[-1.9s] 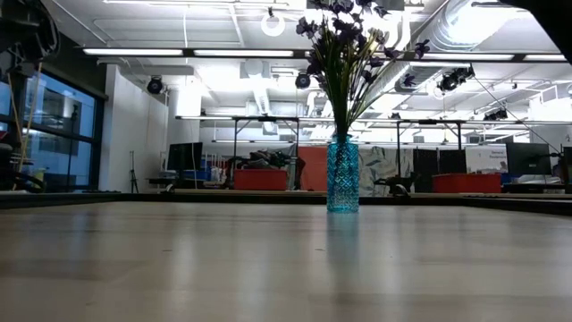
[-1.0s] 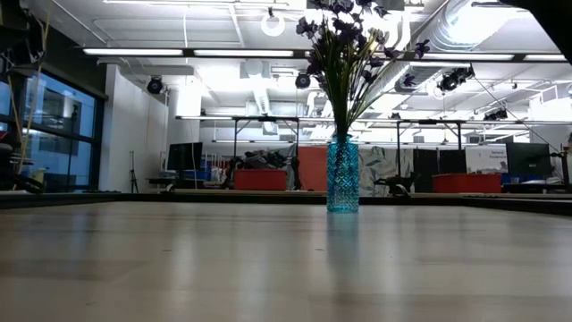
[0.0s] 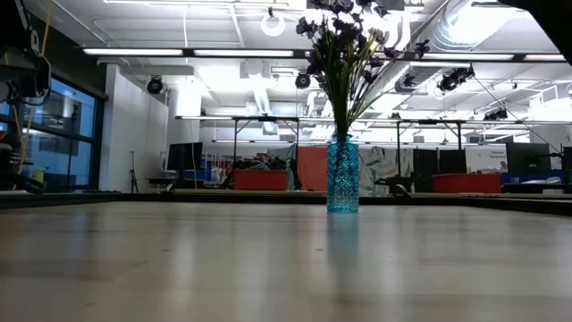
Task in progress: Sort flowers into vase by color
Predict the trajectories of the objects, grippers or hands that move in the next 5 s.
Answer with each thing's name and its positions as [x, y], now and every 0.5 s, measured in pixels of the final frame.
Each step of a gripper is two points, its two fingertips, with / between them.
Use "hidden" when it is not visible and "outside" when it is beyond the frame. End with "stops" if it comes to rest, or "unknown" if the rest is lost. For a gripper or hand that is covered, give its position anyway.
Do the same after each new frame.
robot's left gripper: outside outside outside outside outside [152, 20]/[152, 20] [148, 37]/[148, 37] [147, 37]/[147, 37] [153, 42]/[153, 42] [153, 42]/[153, 42] [142, 33]/[142, 33]
robot's right gripper: outside outside outside outside outside outside outside outside [418, 55]/[418, 55] [436, 63]/[436, 63] [452, 61]/[452, 61]

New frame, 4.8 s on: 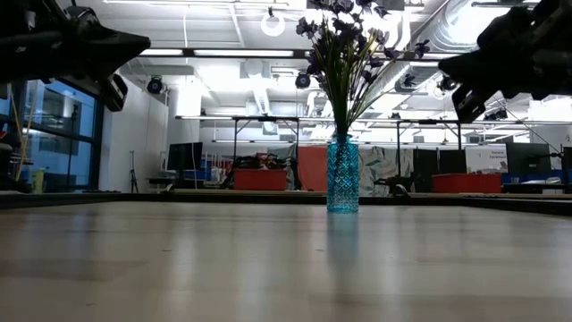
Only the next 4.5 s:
robot's left gripper: [151, 42]/[151, 42] [142, 47]/[142, 47] [139, 72]/[139, 72] stops
robot's right gripper: [440, 64]/[440, 64] [460, 53]/[460, 53] [458, 69]/[458, 69] stops

